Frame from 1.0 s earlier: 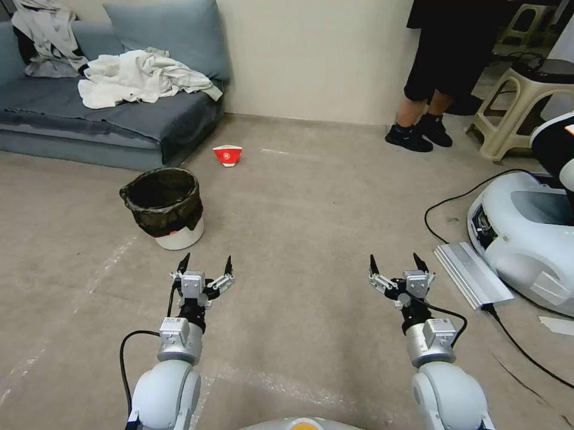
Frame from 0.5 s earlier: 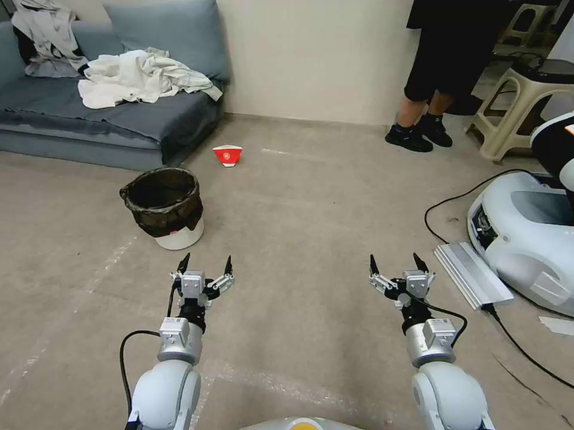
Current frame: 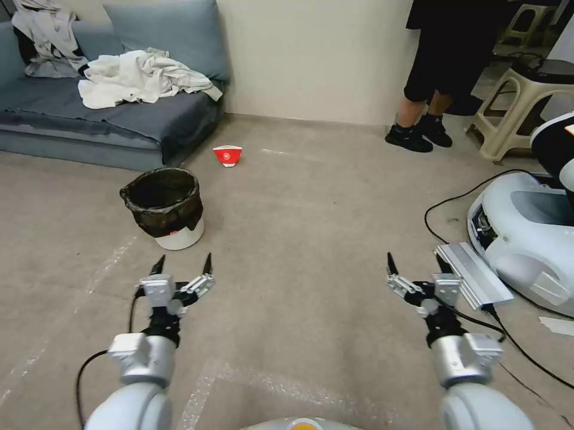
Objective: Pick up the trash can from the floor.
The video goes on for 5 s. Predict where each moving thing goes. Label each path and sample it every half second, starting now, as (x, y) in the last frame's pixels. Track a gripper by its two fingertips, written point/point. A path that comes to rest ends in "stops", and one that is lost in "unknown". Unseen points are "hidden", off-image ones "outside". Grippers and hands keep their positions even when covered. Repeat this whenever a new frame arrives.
white trash can with black liner: (166, 208) (167, 208) (177, 205) (207, 197) (234, 192) (247, 192) (251, 195) (256, 198) (253, 218) (248, 242) (243, 271)
robot's left gripper: (166, 256)/(212, 253) (148, 262)/(196, 257) (146, 263)/(194, 259) (144, 266)/(193, 261) (144, 267)/(193, 262) (144, 268)/(193, 263) (142, 267)/(192, 262) (139, 266)/(189, 261) stops
robot's right gripper: (437, 251)/(389, 250) (456, 245)/(404, 243) (454, 245)/(403, 243) (450, 245)/(401, 244) (449, 245)/(400, 244) (447, 245)/(399, 244) (444, 244)/(397, 244) (441, 244)/(394, 245) stops

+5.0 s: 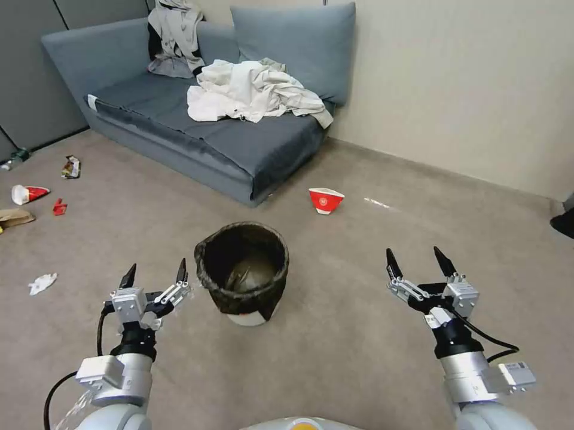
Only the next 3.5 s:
robot's left gripper: (136, 265)/(185, 258) (151, 262)/(195, 254) (182, 262)/(217, 252) (195, 268)/(224, 261) (203, 273)/(217, 269) (206, 273)/(207, 273) (196, 263)/(197, 262) (191, 259)/(193, 258)

